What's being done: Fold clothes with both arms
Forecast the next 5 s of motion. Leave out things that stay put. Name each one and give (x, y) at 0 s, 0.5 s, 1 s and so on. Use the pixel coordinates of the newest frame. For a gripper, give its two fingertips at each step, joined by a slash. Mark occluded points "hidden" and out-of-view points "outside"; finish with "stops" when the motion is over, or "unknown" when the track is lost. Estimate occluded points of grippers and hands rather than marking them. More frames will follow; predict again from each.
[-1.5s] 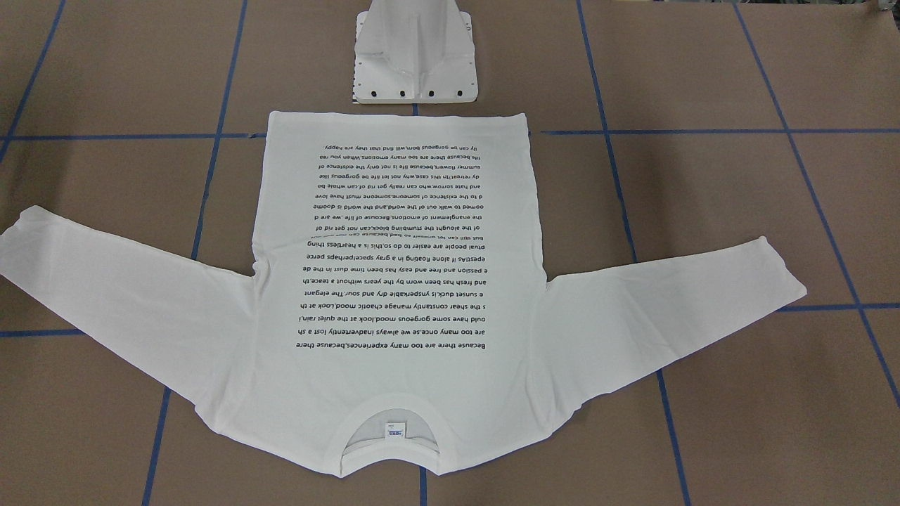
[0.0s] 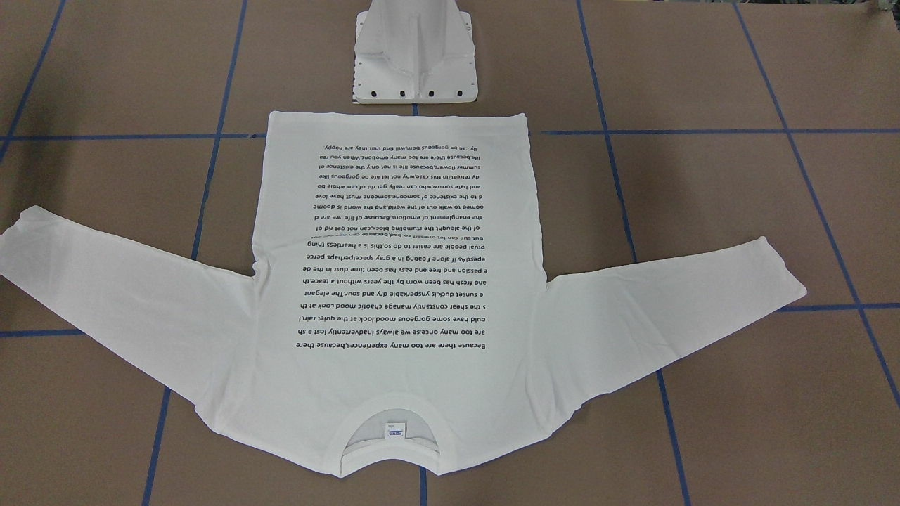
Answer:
white long-sleeved shirt with black text: (399, 292) (399, 292) (399, 292) (399, 292) (399, 292) (399, 292) (399, 292) (399, 292) (411, 294) (426, 297) (441, 299)
robot's right gripper: outside outside (16, 256)/outside (10, 251)/outside (8, 252)/outside (11, 252)/outside (6, 253)/outside (13, 246)/(12, 246) (68, 236)/(67, 236) (222, 248)/(220, 248) (385, 237)/(384, 238)

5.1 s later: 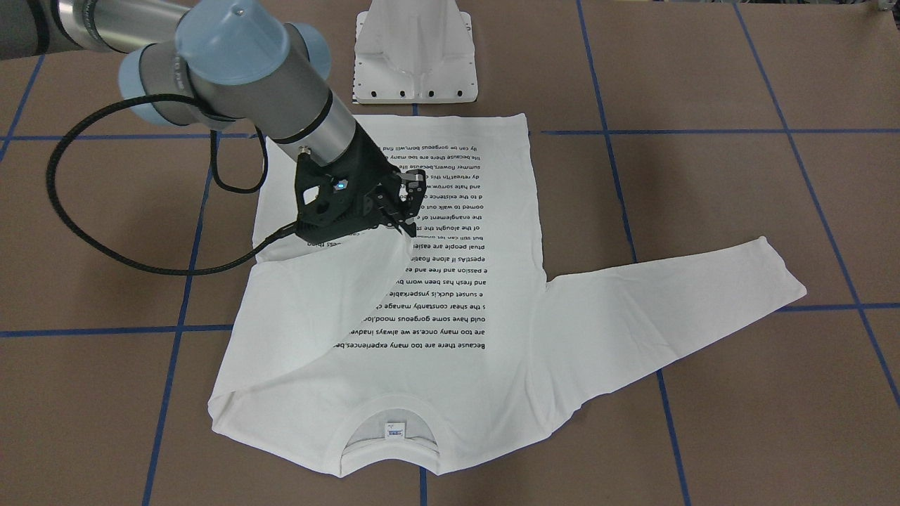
robot's left gripper: outside outside outside outside outside outside outside outside/(863, 240) (864, 261)/(813, 257) (835, 275)/(790, 277) (809, 281)/(768, 288)
robot's right gripper: (411, 232)/(410, 233) (462, 236)/(461, 236) (494, 255)/(492, 256) (496, 258)/(495, 258) (505, 286)/(504, 287) (535, 282)/(511, 290) (539, 277)/(488, 291) (427, 310)/(371, 316) (274, 328)/(210, 337) (130, 341)/(60, 356) (91, 343)/(19, 358)

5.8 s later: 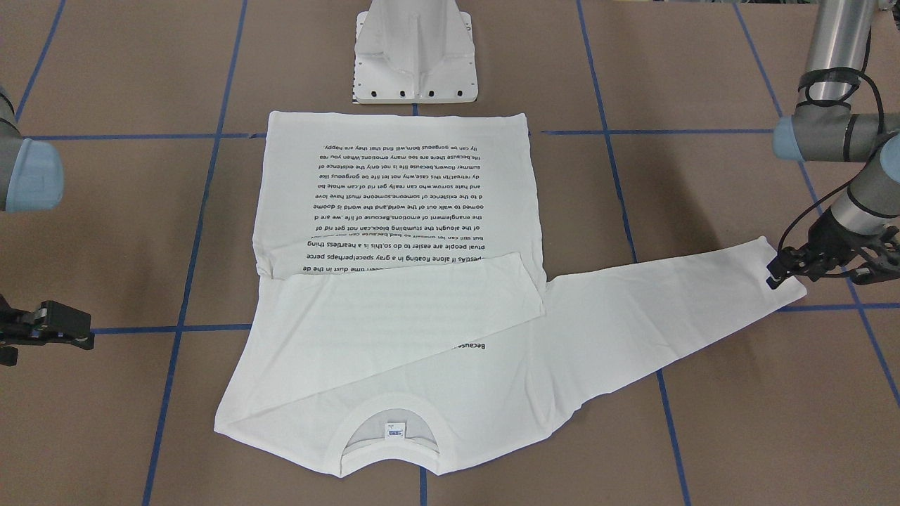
white long-sleeved shirt with black text: (447, 299) (447, 299) (447, 299) (447, 299) (447, 299) (446, 299) (444, 299) (433, 299) (420, 298) (407, 296) (402, 295)
robot's left gripper: (807, 278)/(769, 285) (808, 276)/(773, 283) (806, 276)/(776, 282) (800, 276)/(774, 281) (791, 279)/(781, 281) (779, 279)/(778, 279) (750, 268)/(748, 268) (649, 275)/(647, 275) (528, 295)/(526, 295) (416, 284)/(415, 285) (358, 257)/(356, 258)

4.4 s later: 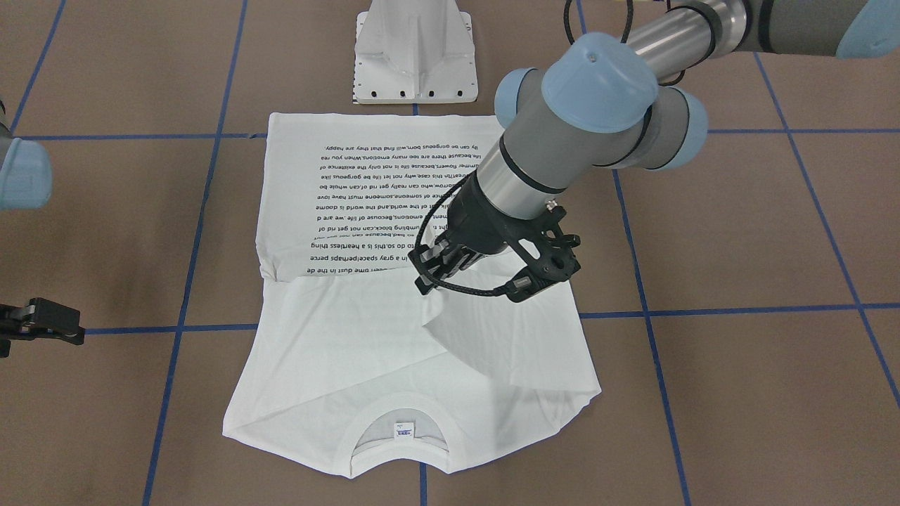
robot's left gripper: (430, 290)/(428, 290) (361, 257)/(359, 258) (335, 268)/(333, 269) (314, 257)/(312, 257) (310, 258)/(307, 259) (315, 248)/(287, 249) (347, 248)/(297, 249) (414, 223)/(366, 221) (522, 203)/(475, 197) (593, 182)/(548, 177) (616, 162)/(571, 157)
robot's right gripper: (79, 337)/(10, 349) (77, 336)/(9, 348) (73, 334)/(5, 344) (71, 332)/(4, 342) (70, 332)/(3, 341) (70, 332)/(4, 342) (74, 326)/(10, 337) (131, 275)/(71, 276) (202, 204)/(149, 201) (266, 159)/(217, 156) (296, 136)/(251, 133)

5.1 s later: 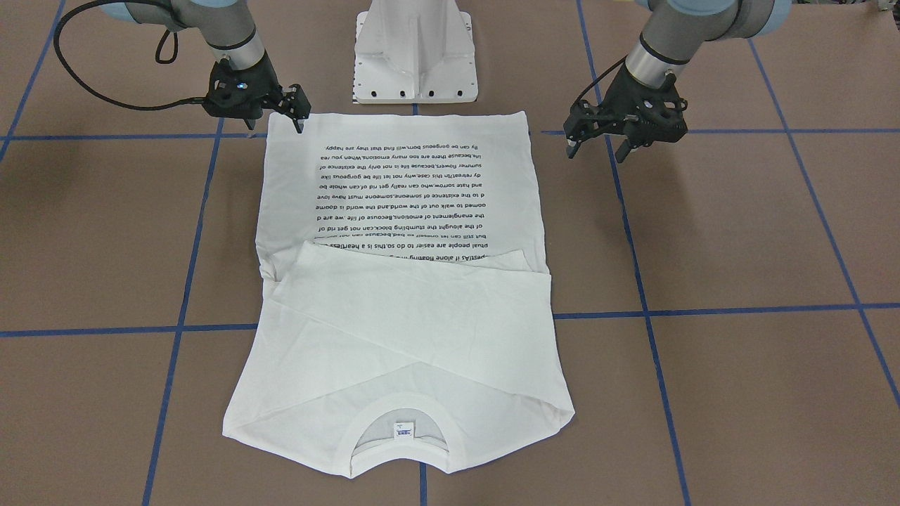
robot's left gripper: (615, 161)/(570, 156) (611, 160)/(567, 155) (610, 160)/(566, 155) (612, 162)/(567, 157) (610, 162)/(565, 157) (608, 162)/(563, 157) (608, 162)/(563, 156) (607, 162)/(562, 157) (592, 153)/(549, 152) (551, 121)/(513, 126) (539, 124)/(502, 131)
robot's right gripper: (299, 132)/(254, 129) (298, 135)/(255, 131) (297, 132)/(255, 128) (299, 126)/(259, 122) (294, 128)/(262, 124) (288, 128)/(259, 124) (286, 124)/(270, 121) (280, 122)/(278, 122) stops

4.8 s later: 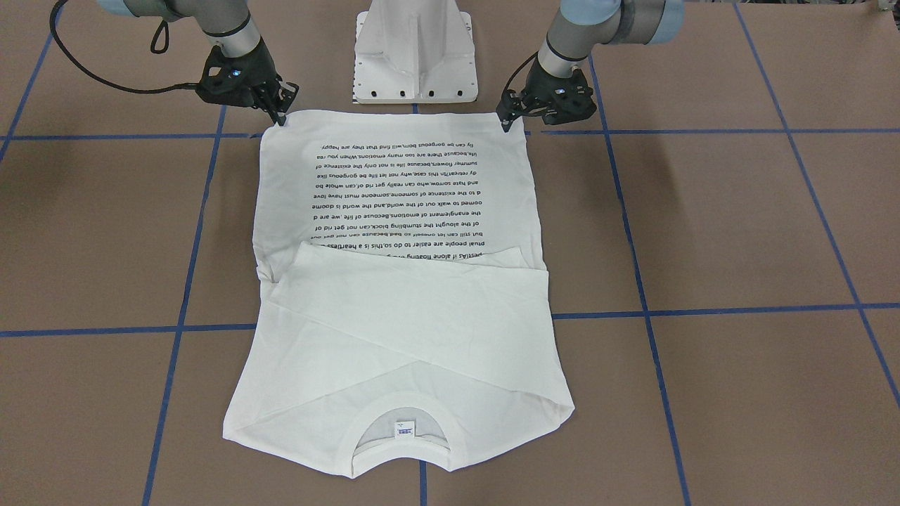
white long-sleeved shirt with black text: (401, 292) (401, 292) (401, 292) (401, 292) (401, 292) (401, 292) (401, 292) (401, 292) (401, 290) (402, 267) (403, 234)
robot's left gripper: (542, 122)/(505, 129) (534, 119)/(498, 126) (531, 114)/(495, 121) (529, 114)/(497, 120) (526, 115)/(499, 120) (523, 117)/(502, 120) (520, 116)/(503, 119) (510, 114)/(505, 114) (503, 102)/(502, 102) (506, 75)/(504, 75) (508, 41)/(506, 42)
robot's right gripper: (282, 125)/(280, 124) (282, 124)/(280, 124) (281, 125)/(280, 125) (281, 126)/(279, 126) (280, 127)/(279, 126) (280, 127)/(278, 127) (279, 128)/(277, 128) (278, 129)/(277, 128) (281, 126)/(279, 126) (274, 103)/(272, 103) (261, 48)/(259, 48)

